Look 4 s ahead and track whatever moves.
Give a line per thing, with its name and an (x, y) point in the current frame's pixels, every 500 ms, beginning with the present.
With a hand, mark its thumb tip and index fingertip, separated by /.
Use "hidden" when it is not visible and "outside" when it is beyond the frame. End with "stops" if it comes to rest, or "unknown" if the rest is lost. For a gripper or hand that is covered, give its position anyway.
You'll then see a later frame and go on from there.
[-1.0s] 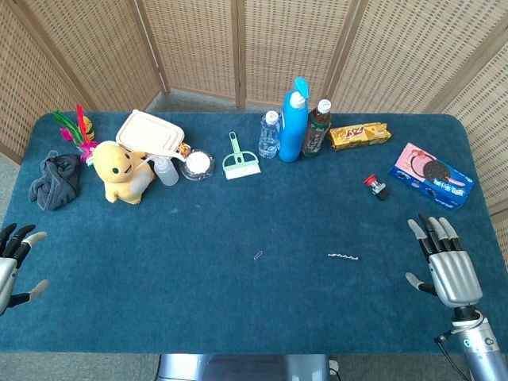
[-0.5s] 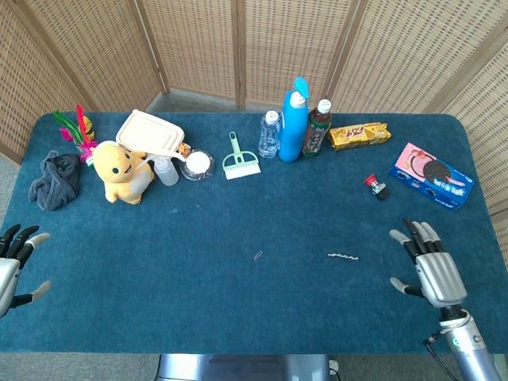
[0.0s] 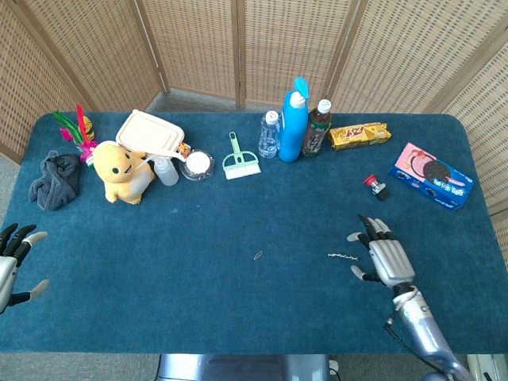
twisted silver metal rod: (344, 256) (344, 256) (344, 256) (344, 256) (344, 256) (344, 256) (344, 258) (336, 258) (314, 256)
right robot hand: (352, 267)/(348, 239) (330, 264)/(327, 245) (330, 264)/(327, 248) (337, 261)/(334, 249) (337, 261)/(335, 250) (338, 261)/(337, 253) (337, 260)/(337, 255) (329, 259)/(328, 255) (306, 259)/(305, 254)

